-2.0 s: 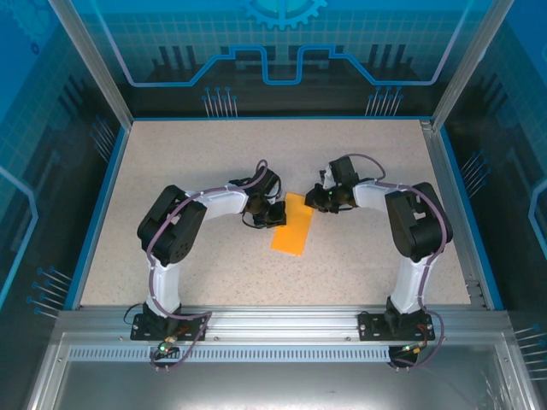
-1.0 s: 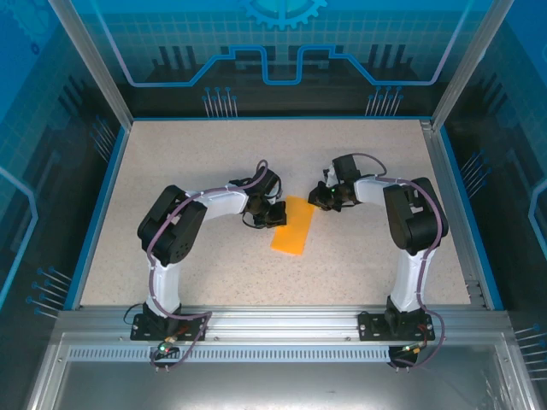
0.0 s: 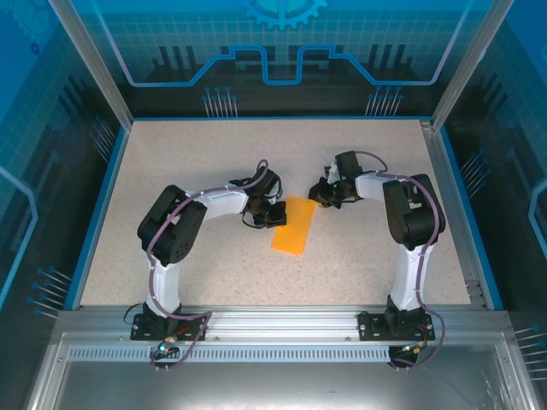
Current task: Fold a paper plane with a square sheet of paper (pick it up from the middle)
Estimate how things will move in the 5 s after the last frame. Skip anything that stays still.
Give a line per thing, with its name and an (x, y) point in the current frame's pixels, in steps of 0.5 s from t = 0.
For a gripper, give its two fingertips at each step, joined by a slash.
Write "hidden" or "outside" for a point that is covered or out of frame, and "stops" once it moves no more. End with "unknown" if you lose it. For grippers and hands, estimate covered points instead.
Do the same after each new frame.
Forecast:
robot's left gripper: (283, 225)/(283, 225) (283, 227)/(283, 227) (275, 222)/(284, 219) (270, 221)/(280, 216) (270, 225)/(281, 219) (274, 227)/(285, 221) (275, 231)/(287, 226) (273, 233)/(285, 227) (277, 234)/(288, 229) (281, 230)/(290, 226) (285, 226)/(288, 224)
robot's right gripper: (308, 200)/(310, 201) (314, 190)/(321, 194) (309, 227)/(320, 231) (300, 232)/(309, 235) (298, 233)/(307, 236) (299, 234)/(308, 237) (299, 233)/(308, 236) (299, 234)/(307, 237) (299, 234)/(307, 237) (298, 233)/(307, 236) (300, 226)/(319, 228)

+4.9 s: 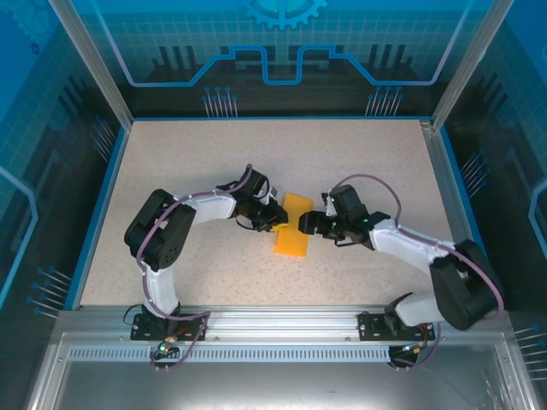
robot's left gripper: (285, 227)/(288, 225) (286, 225)/(288, 224) (286, 226)/(288, 225) (286, 226)/(288, 225) (279, 229)/(290, 223) (262, 231)/(273, 224) (278, 241)/(282, 239) (278, 249)/(280, 248) (269, 245)/(272, 244) stops
robot's right gripper: (301, 225)/(319, 229) (267, 244)/(288, 232) (275, 247)/(291, 236) (285, 246)/(291, 242) (291, 241)/(291, 241) (299, 240)/(300, 240) (296, 238)/(296, 237) (297, 237)/(298, 237) (290, 233)/(291, 233) stops

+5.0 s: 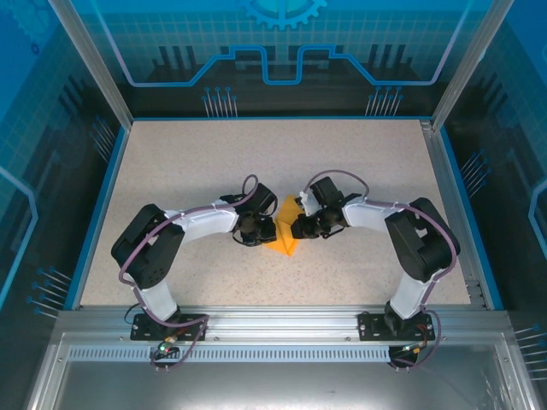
robot's left gripper: (267, 241)/(271, 240) (267, 243)/(270, 243) (267, 244)/(270, 243) (268, 243)/(270, 242) (268, 243)/(270, 242) (268, 243)/(270, 242) (267, 243)/(271, 242) (275, 219)/(277, 218) (287, 218)/(288, 217) (287, 222)/(287, 222) (286, 224)/(287, 224)

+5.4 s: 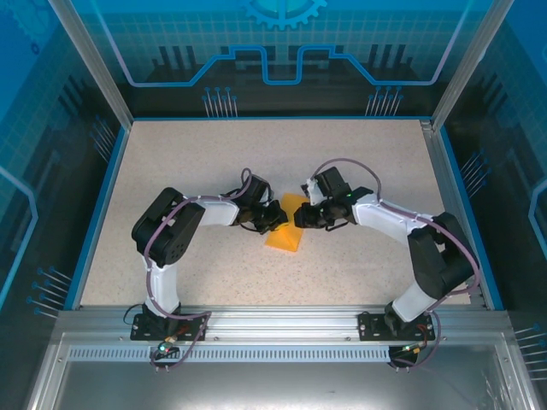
robot's right gripper: (295, 223)/(299, 223) (283, 242)/(285, 242) (283, 241)/(284, 241) (285, 241)/(287, 241) (287, 242)/(289, 242) (289, 247)/(291, 247) (292, 250)/(294, 251) (293, 252)/(296, 252) (300, 252)/(302, 253) (292, 245)/(294, 245) (295, 249)/(295, 249)

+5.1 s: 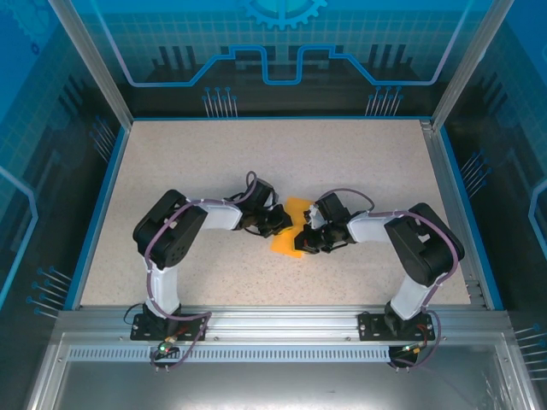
robot's left gripper: (289, 227)/(291, 226) (282, 218)/(283, 217) (276, 206)/(278, 205) (288, 225)/(289, 225) stops
robot's right gripper: (295, 249)/(295, 249) (295, 249)/(295, 249) (294, 249)/(294, 249) (294, 248)/(295, 248) (285, 234)/(286, 234) (286, 238)/(287, 239) (291, 247)/(293, 248) (295, 252)/(297, 253) (298, 257)/(300, 258) (295, 249)/(297, 250) (294, 251)/(296, 252)

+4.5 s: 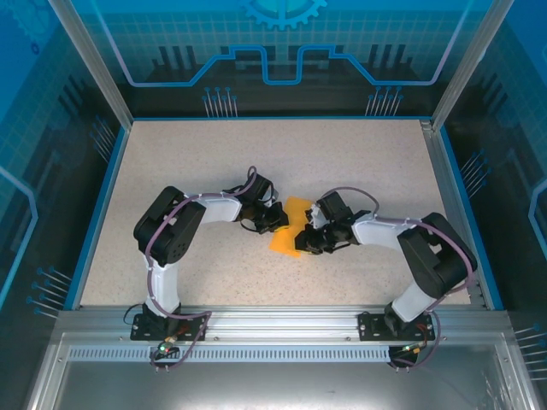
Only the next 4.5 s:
robot's left gripper: (286, 227)/(287, 226) (285, 227)/(287, 226) (289, 233)/(291, 232) (290, 241)/(291, 240) (288, 238)/(289, 237) (284, 233)/(286, 232) (278, 221)/(280, 219) (273, 216)/(275, 214) (281, 215)/(284, 214) (285, 226)/(288, 224)
robot's right gripper: (295, 249)/(297, 249) (294, 251)/(296, 252) (294, 251)/(296, 252) (294, 252)/(296, 252) (294, 251)/(295, 251) (293, 250)/(294, 250) (293, 250)/(294, 250) (293, 250)/(294, 250) (300, 242)/(306, 244) (302, 240)/(309, 243)

